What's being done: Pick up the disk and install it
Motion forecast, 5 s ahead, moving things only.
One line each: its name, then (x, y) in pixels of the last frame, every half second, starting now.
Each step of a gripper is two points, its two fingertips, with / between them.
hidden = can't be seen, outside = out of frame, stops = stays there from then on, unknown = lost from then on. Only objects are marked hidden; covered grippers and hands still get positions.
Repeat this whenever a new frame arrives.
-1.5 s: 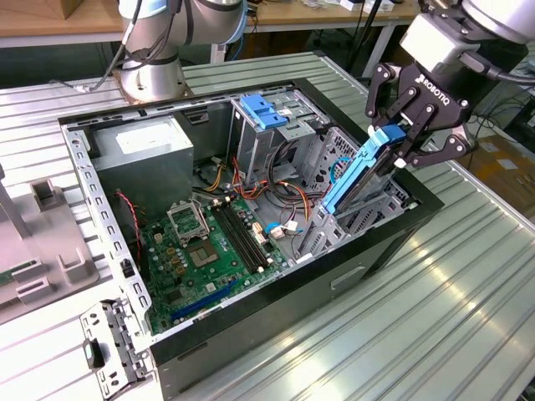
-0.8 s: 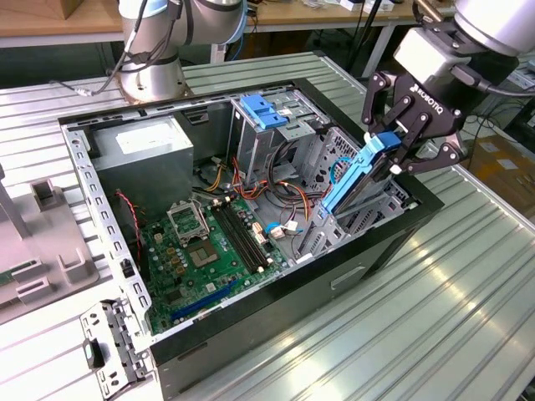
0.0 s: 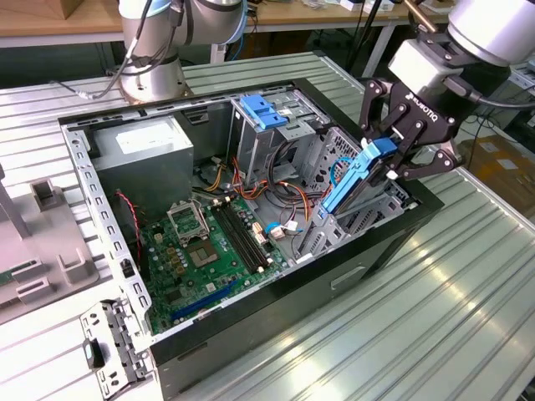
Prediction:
hard disk in blue caddy: (366, 177) (365, 179) (364, 181) (362, 182) (362, 183) (362, 183) (362, 183) (360, 184) (350, 198) (338, 216) (338, 216)
gripper: (363, 165)/(377, 181) (362, 167)/(375, 183) (362, 168)/(375, 183) (360, 165)/(377, 185) (360, 165)/(377, 186) (361, 164)/(378, 185) (362, 162)/(379, 182) (365, 155)/(383, 176) (366, 153)/(384, 174) (365, 151)/(382, 172) (369, 160)/(373, 164)

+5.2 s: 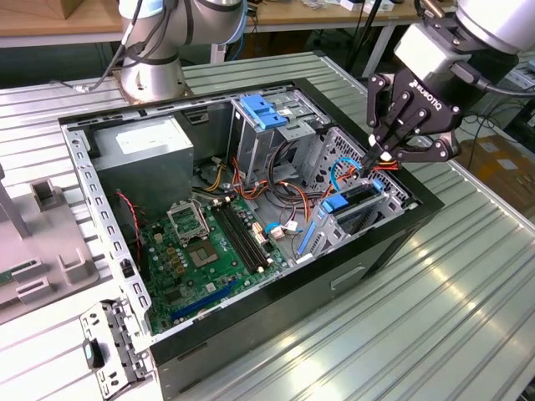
gripper: (370, 162)/(370, 162) (368, 164)/(368, 164) (370, 164)/(370, 165) (372, 164)/(373, 165) (377, 164)/(377, 164) (382, 162)/(383, 162) (386, 162)/(386, 162) stops

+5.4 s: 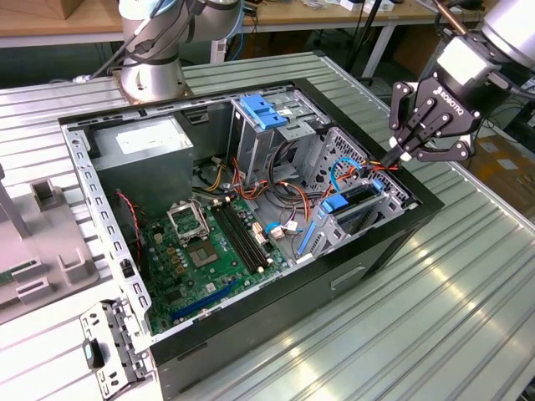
gripper: (388, 162)/(388, 163) (388, 164)/(389, 164) (390, 163)/(390, 163) (393, 162)/(393, 163) (396, 161)/(397, 161) stops

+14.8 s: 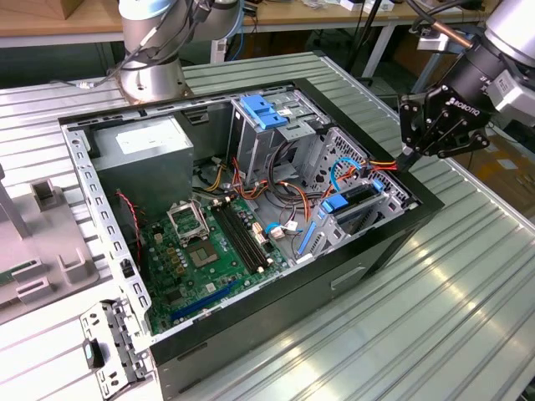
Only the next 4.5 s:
gripper: (403, 164)/(404, 165) (406, 164)/(406, 165) (406, 165)/(407, 165) (409, 164)/(409, 164) (414, 162)/(414, 162) (416, 161)/(417, 161) (409, 163)/(409, 163) (395, 161)/(411, 166) stops

